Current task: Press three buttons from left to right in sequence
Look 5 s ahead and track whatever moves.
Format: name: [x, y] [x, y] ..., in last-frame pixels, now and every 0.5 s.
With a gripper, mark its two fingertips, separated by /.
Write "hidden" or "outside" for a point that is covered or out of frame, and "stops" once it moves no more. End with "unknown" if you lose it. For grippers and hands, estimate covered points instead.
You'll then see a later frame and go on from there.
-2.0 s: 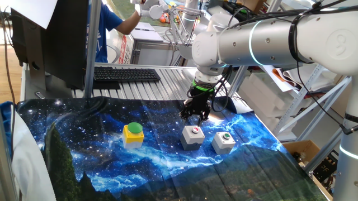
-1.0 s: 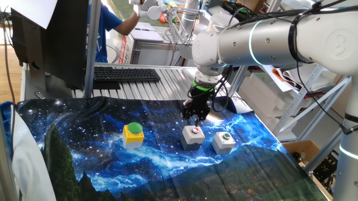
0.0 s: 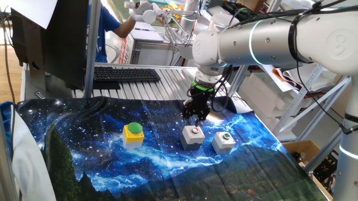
black two-finger gripper: [187, 124]/[196, 125] [188, 123]/[196, 125] [189, 123]/[195, 124] [189, 123]/[195, 124] [189, 123]/[195, 124] [188, 124]/[194, 125] [186, 124]/[192, 127] [171, 121]/[177, 123] [153, 121]/[161, 122] [147, 121]/[156, 122] [140, 122]/[149, 123]

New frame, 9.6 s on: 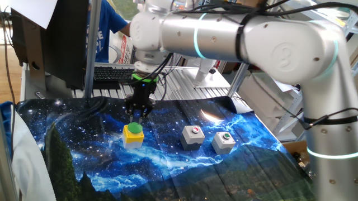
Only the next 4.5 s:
black two-finger gripper: [131, 123]/[140, 123] [131, 123]/[140, 123] [130, 123]/[138, 124] [129, 124]/[138, 124] [129, 124]/[138, 124] [131, 124]/[140, 124] [135, 123]/[144, 123] [137, 122]/[148, 123] [138, 122]/[152, 123] [139, 122]/[153, 123]

